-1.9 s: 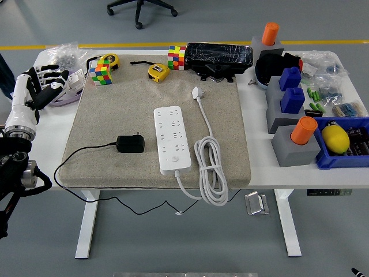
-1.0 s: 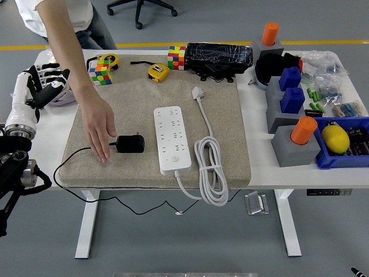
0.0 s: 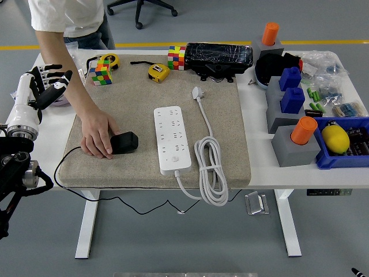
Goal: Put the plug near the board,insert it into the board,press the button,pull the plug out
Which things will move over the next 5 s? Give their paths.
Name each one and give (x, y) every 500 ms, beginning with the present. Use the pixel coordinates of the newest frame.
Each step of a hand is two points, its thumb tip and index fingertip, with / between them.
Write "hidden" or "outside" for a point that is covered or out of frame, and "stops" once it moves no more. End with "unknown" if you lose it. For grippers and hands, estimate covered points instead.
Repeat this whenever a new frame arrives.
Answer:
black power adapter plug: (124, 143) (124, 143) (124, 143) (124, 143) (124, 143) (126, 139) (139, 129) (151, 127) (154, 130) (153, 132) (152, 133)
left robot hand: (71, 72)/(62, 66) (93, 82)/(86, 74) (125, 123)/(117, 96) (137, 147)/(130, 117) (129, 152)/(128, 128) (129, 150)/(129, 128) (144, 140)/(142, 118) (156, 139)/(154, 116) (158, 141)/(158, 119) (157, 143)/(157, 120) (156, 144)/(155, 121)
human hand on the left: (119, 134)/(111, 152) (95, 96)/(85, 115) outside outside outside outside (235, 1)/(229, 5) (214, 46)/(205, 56) (198, 86)/(187, 103) (197, 95)/(185, 116) (198, 95)/(185, 117)
human hand on the right: outside outside outside outside outside outside outside (259, 10)/(262, 14) (255, 8)/(255, 12) (249, 6)/(249, 10) (248, 5)/(248, 10)

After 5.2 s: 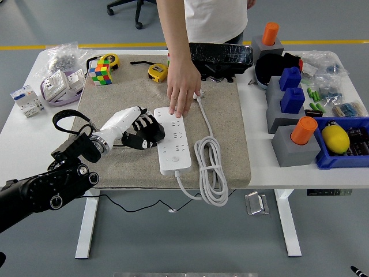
left robot hand: (156, 144)/(155, 122) (157, 144)/(159, 118) (162, 128)/(155, 99) (161, 146)/(152, 123) (165, 147)/(158, 127) (174, 145)/(168, 128) (185, 147)/(179, 131) (188, 145)/(184, 130) (184, 154)/(183, 138) (170, 172)/(179, 153) (169, 175)/(178, 158)

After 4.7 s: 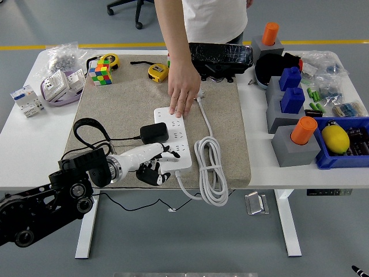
left robot hand: (170, 174)/(179, 157) (168, 175)/(178, 159) (166, 177)/(176, 160) (183, 149)/(182, 138) (174, 131)/(169, 124) (176, 134)/(170, 127) (173, 163)/(176, 145) (169, 173)/(177, 154) (167, 177)/(176, 158) (172, 166)/(180, 151) (171, 133)/(168, 115)

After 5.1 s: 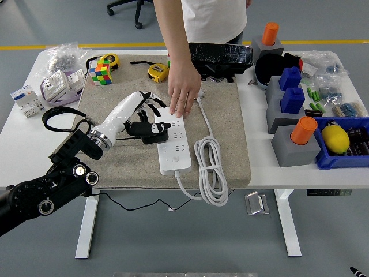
black power adapter plug: (154, 133) (154, 133) (153, 134) (154, 134) (153, 127) (131, 129) (123, 132) stops
left robot hand: (171, 125)/(165, 107) (170, 136)/(163, 110) (167, 142)/(161, 116) (163, 140)/(162, 121) (161, 134)/(161, 114) (140, 134)/(138, 115) (137, 136)/(128, 103) (109, 101)/(91, 77) (66, 83)/(52, 76) (62, 85)/(51, 78) (62, 87)/(51, 80)
human hand on the left: (195, 99)/(186, 116) (195, 99)/(186, 116) (195, 99)/(186, 116) (196, 98)/(187, 116) (195, 97)/(188, 115) (136, 26)/(135, 34) outside outside outside outside outside
human hand on the right: (247, 3)/(246, 8) (247, 3)/(246, 8) (247, 3)/(246, 8) (244, 3)/(243, 7) outside (200, 14)/(202, 18) (134, 28)/(139, 32) outside outside outside outside

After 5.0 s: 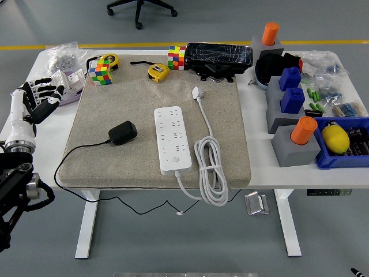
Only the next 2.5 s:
left robot hand: (62, 87)/(51, 80) (65, 91)/(55, 85) (66, 92)/(56, 86) (65, 92)/(55, 86) stops
right robot hand: (352, 269)/(368, 274) (351, 273)/(368, 276) (350, 274)/(368, 276) (350, 275)/(367, 276) (349, 276)/(366, 276) outside

